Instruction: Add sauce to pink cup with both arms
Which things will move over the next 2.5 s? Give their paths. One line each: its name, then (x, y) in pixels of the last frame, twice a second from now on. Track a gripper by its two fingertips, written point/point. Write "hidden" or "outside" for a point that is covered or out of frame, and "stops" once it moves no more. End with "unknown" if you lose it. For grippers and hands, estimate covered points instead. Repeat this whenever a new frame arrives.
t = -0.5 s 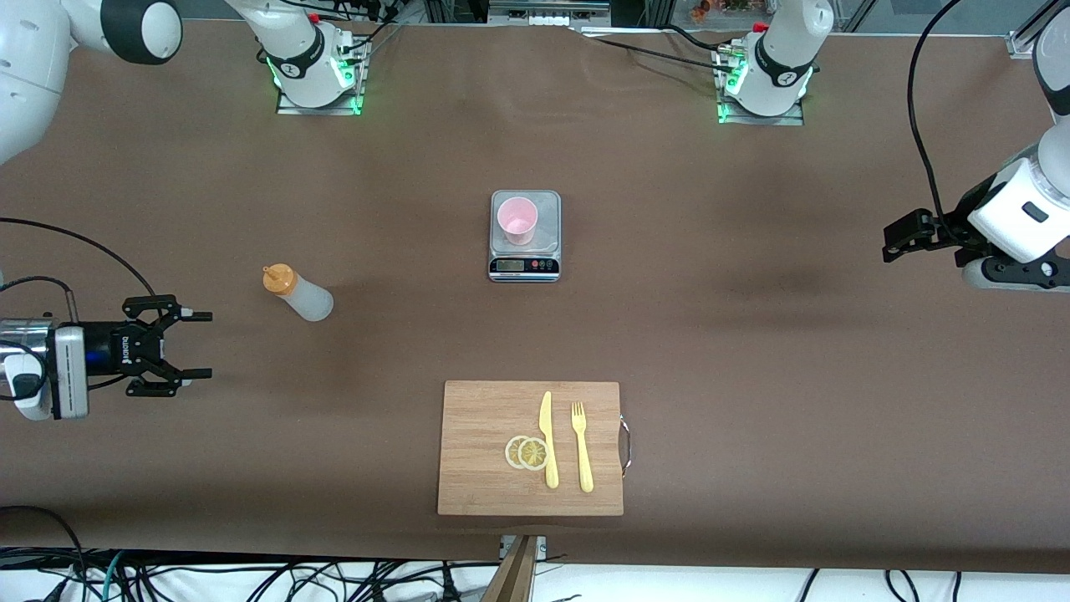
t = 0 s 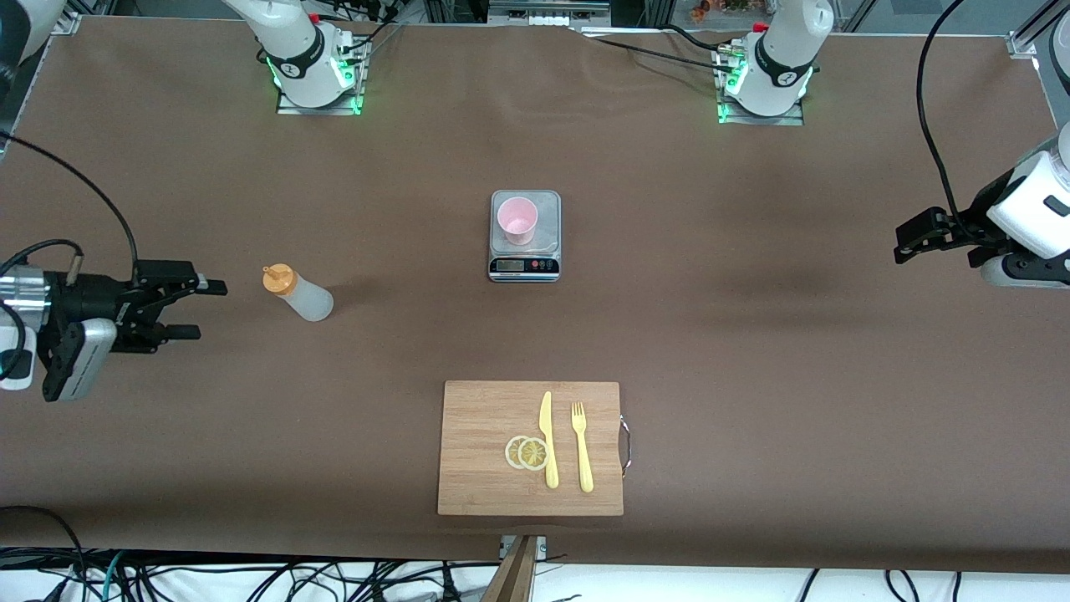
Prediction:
robot's right gripper: (201, 332)/(225, 291) (176, 281)/(222, 257) (147, 228)/(205, 218) (92, 225)/(156, 221) (74, 212)/(140, 210) (85, 212)/(150, 212)

